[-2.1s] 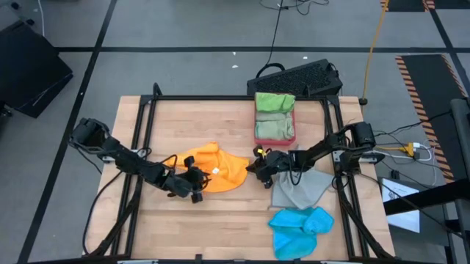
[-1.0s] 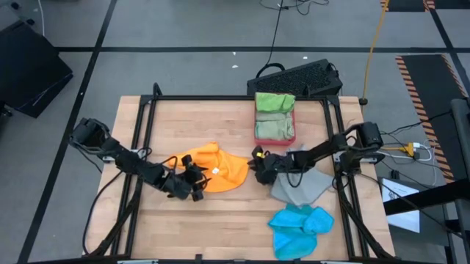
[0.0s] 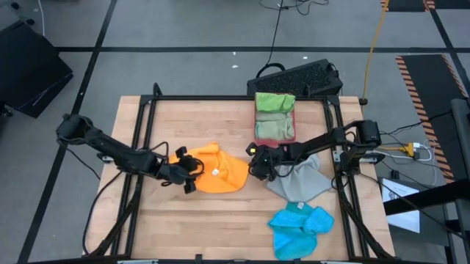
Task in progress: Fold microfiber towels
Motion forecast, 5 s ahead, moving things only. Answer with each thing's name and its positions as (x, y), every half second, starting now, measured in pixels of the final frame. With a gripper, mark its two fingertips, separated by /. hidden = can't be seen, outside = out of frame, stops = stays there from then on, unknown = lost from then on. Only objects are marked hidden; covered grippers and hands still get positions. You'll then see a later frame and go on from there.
orange microfiber towel: (212, 169) (212, 169) (212, 170) (219, 158) (217, 151) (218, 159) (224, 178) (224, 174) (223, 180) (223, 179) (224, 175)
robot's left gripper: (202, 164)/(204, 172) (206, 165)/(208, 174) (209, 173)/(209, 174) (204, 146)/(204, 146) (184, 119)/(184, 119) (194, 179)/(194, 179) (201, 201)/(201, 201) (202, 174)/(202, 174) (195, 202)/(195, 202) (194, 188)/(194, 188) (196, 161)/(196, 161)
robot's right gripper: (249, 165)/(249, 165) (248, 167)/(248, 167) (248, 167)/(248, 167) (243, 143)/(243, 143) (244, 106)/(244, 106) (251, 166)/(251, 166) (256, 184)/(256, 184) (253, 170)/(253, 170) (253, 193)/(253, 193) (253, 185)/(253, 185) (256, 162)/(256, 162)

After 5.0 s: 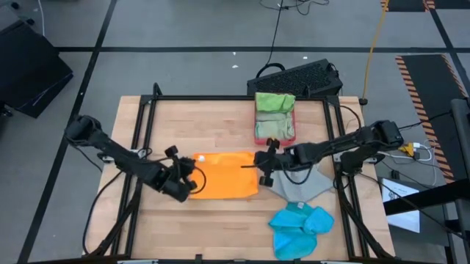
orange microfiber towel: (224, 175) (224, 175) (224, 175) (223, 174) (215, 172) (210, 172) (209, 172) (209, 172) (210, 172) stops
robot's left gripper: (196, 161)/(196, 161) (196, 158)/(196, 158) (194, 151)/(196, 155) (208, 163)/(211, 169) (196, 174)/(198, 179) (188, 163)/(191, 169) (222, 183)/(223, 190) (236, 190)/(238, 201) (235, 188)/(238, 199) (237, 191)/(237, 192) (237, 191)/(237, 191)
robot's right gripper: (256, 162)/(256, 162) (253, 157)/(253, 157) (252, 151)/(253, 146) (244, 175)/(244, 171) (243, 181)/(243, 181) (245, 178)/(245, 177) (259, 174)/(259, 172) (265, 175)/(265, 173) (267, 178)/(267, 177) (266, 178)/(266, 177) (254, 186)/(253, 177)

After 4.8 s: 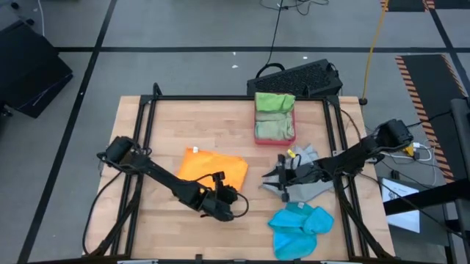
orange microfiber towel: (211, 174) (212, 175) (213, 177) (215, 171) (217, 163) (219, 154) (226, 167) (231, 184) (233, 194) stops
robot's left gripper: (238, 191)/(238, 192) (234, 191)/(234, 191) (234, 193)/(234, 193) (232, 191)/(232, 191) (225, 173)/(225, 173) (211, 142)/(211, 142) (205, 150)/(205, 151) (210, 193)/(210, 194) (215, 203)/(215, 203) (215, 186)/(215, 187) (216, 175)/(217, 178)
robot's right gripper: (263, 182)/(262, 177) (247, 192)/(245, 179) (245, 180)/(243, 171) (245, 175)/(245, 175) (246, 166)/(246, 166) (241, 149)/(241, 149) (241, 153)/(241, 153) (249, 192)/(249, 192) (250, 203)/(250, 203) (247, 183)/(247, 183) (246, 174)/(247, 171)

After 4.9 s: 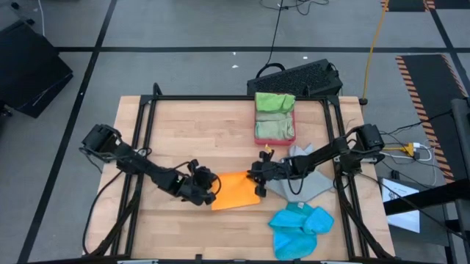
orange microfiber towel: (234, 191) (234, 190) (234, 190) (234, 191) (234, 191) (234, 191) (234, 189) (243, 165) (260, 133) (269, 108) (272, 103)
robot's left gripper: (216, 177)/(217, 178) (216, 172)/(219, 177) (219, 179)/(221, 185) (217, 182)/(219, 188) (221, 193)/(222, 201) (224, 207)/(225, 219) (222, 203)/(222, 207) (231, 174)/(231, 174) (244, 125)/(244, 126) (259, 102)/(259, 103) (261, 94)/(261, 95)
robot's right gripper: (246, 176)/(246, 174) (245, 175)/(246, 168) (235, 187)/(234, 185) (235, 186)/(235, 185) (249, 198)/(248, 192) (251, 209)/(249, 199) (248, 199)/(248, 195) (253, 169)/(253, 169) (272, 123)/(272, 123) (281, 98)/(281, 97) (284, 90)/(285, 90)

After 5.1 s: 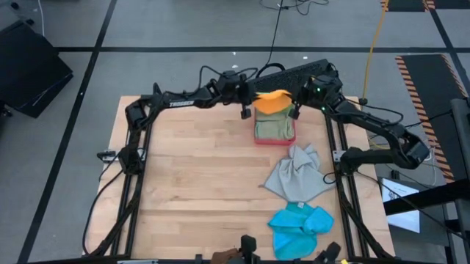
orange microfiber towel: (272, 102) (272, 110) (272, 120) (272, 122) (272, 125) stops
robot's left gripper: (261, 97)/(261, 98) (259, 115)/(259, 116) (257, 129)/(257, 131) (258, 129)/(257, 136) (243, 125)/(244, 131) (233, 135)/(234, 139) (233, 141)/(234, 146) (235, 142)/(235, 147) stops
robot's right gripper: (284, 92)/(284, 92) (284, 108)/(284, 108) (284, 125)/(284, 124) (286, 129)/(287, 125) (280, 128)/(282, 120) (264, 134)/(264, 134) (264, 136)/(264, 136) (261, 124)/(261, 124) (258, 130)/(258, 130) (265, 128)/(265, 128) (274, 130)/(274, 130)

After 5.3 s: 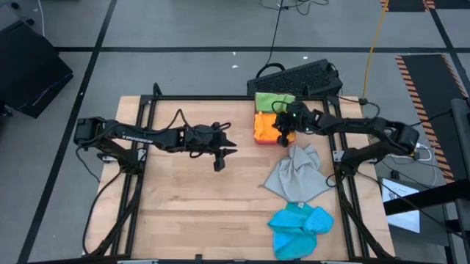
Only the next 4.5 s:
gray microfiber towel: (299, 176) (299, 176) (299, 176) (299, 176) (299, 176) (299, 176) (299, 176) (299, 176) (294, 177) (286, 178)
robot's left gripper: (236, 146)/(237, 150) (237, 146)/(237, 151) (237, 148)/(237, 153) (237, 148)/(237, 153) (237, 148)/(238, 153) (239, 149)/(240, 154) (251, 165)/(252, 177) (266, 176)/(268, 187) (262, 182)/(262, 184) (236, 175)/(236, 176)
robot's right gripper: (272, 126)/(272, 126) (286, 129)/(286, 129) (288, 127)/(288, 127) (289, 129)/(289, 129) (289, 138)/(289, 138) (285, 137)/(285, 137) (282, 158)/(282, 158) (285, 163)/(285, 163) (283, 163)/(283, 163) (276, 166)/(276, 165)

